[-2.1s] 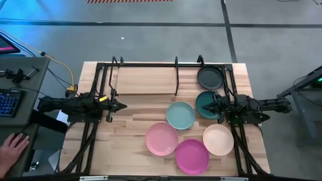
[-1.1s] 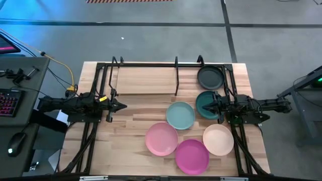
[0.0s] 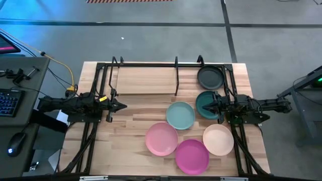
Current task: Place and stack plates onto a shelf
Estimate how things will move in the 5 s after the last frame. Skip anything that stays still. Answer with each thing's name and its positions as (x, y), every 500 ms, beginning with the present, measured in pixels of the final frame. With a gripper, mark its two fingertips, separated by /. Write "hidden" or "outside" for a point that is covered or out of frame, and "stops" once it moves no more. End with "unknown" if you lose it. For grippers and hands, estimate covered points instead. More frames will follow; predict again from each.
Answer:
robot's right gripper: (202, 108)/(202, 108) (202, 108)/(202, 108) (202, 108)/(202, 108) (202, 108)/(202, 108) (202, 108)/(202, 108) (202, 108)/(202, 108) (202, 108)/(202, 108) (219, 89)/(219, 89) (200, 89)/(200, 89) (204, 118)/(209, 117) (212, 116)/(218, 117)

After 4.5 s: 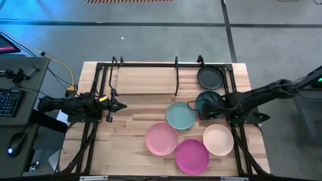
dark teal plate: (210, 105) (210, 105) (209, 104) (208, 104) (204, 106) (200, 107) (192, 113) (172, 111) (153, 93) (152, 87) (156, 85)
robot's right gripper: (204, 118)/(209, 117) (212, 116)/(218, 117) (213, 116)/(218, 118) (213, 115)/(217, 117) (216, 113)/(216, 113) (214, 111)/(214, 111) (212, 106)/(212, 106) (182, 112)/(182, 112) (165, 88)/(165, 88) (169, 92)/(169, 92) (169, 91)/(169, 91)

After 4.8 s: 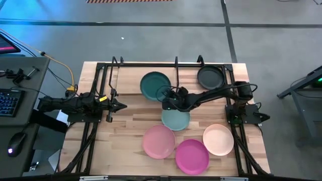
dark teal plate: (155, 86) (157, 83) (158, 81) stops
robot's right gripper: (169, 92)/(169, 92) (170, 90)/(170, 90) (171, 87)/(171, 87) (170, 86)/(170, 86) (168, 87)/(171, 89) (169, 85)/(172, 87) (168, 96)/(168, 96) (191, 99)/(191, 99) (186, 83)/(186, 83) (174, 78)/(174, 78) (179, 75)/(179, 75)

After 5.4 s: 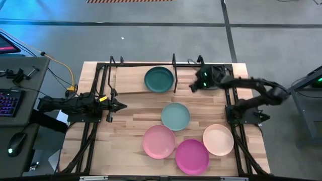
black plate: (211, 77) (211, 77) (211, 77) (211, 77) (211, 77) (211, 77) (211, 77) (211, 77) (210, 77) (193, 66) (176, 54)
robot's left gripper: (127, 107)/(127, 107) (127, 107)/(127, 107) (127, 105)/(127, 105) (120, 92)/(120, 92) (124, 89)/(124, 89) (125, 78)/(126, 80) (125, 76)/(127, 81) (124, 73)/(126, 77) (124, 73)/(126, 77) (112, 66)/(114, 69) (110, 63)/(112, 67)
robot's right gripper: (189, 87)/(189, 87) (187, 99)/(187, 99) (187, 99)/(187, 99) (186, 99)/(186, 99) (188, 90)/(188, 90) (199, 79)/(199, 79) (209, 88)/(214, 91) (215, 86)/(217, 91) (215, 88)/(215, 89) (215, 75)/(215, 75) (196, 54)/(196, 54)

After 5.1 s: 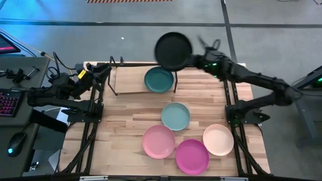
black plate: (173, 51) (162, 64) (153, 75) (155, 77) (157, 78) stops
robot's left gripper: (110, 63)/(112, 67) (109, 63)/(112, 67) (108, 62)/(113, 67) (108, 62)/(113, 67) (108, 62)/(113, 67) (108, 62)/(113, 67) (108, 62)/(113, 67) (109, 62)/(113, 68) (120, 83)/(120, 88) (126, 84)/(126, 87) (136, 96)/(135, 99)
robot's right gripper: (188, 56)/(188, 56) (163, 78)/(163, 78) (163, 86)/(163, 86) (166, 86)/(166, 86) (165, 88)/(165, 88) (167, 85)/(168, 86) (167, 82)/(169, 86) (166, 83)/(170, 85) (168, 98)/(172, 96) (193, 117)/(196, 115) (184, 128)/(186, 126)

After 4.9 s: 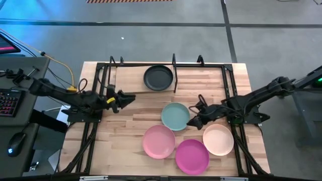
light pink plate: (159, 142) (159, 142) (159, 142) (159, 142) (157, 143) (150, 145) (149, 146) (149, 146) (149, 145) (154, 145) (158, 145)
robot's left gripper: (136, 96)/(135, 98) (132, 94)/(131, 97) (127, 92)/(126, 97) (126, 89)/(125, 94) (125, 86)/(125, 91) (117, 77)/(116, 81) (115, 76)/(115, 81) (116, 77)/(116, 81) (115, 75)/(116, 79) (109, 70)/(109, 73) (100, 61)/(101, 65)
robot's right gripper: (187, 125)/(189, 123) (176, 144)/(179, 141) (172, 141)/(176, 138) (171, 137)/(176, 135) (171, 137)/(173, 136) (162, 128)/(162, 128) (163, 136)/(165, 135) (160, 140)/(165, 137) (161, 141)/(165, 139) (167, 140)/(167, 140) (171, 133)/(171, 133)

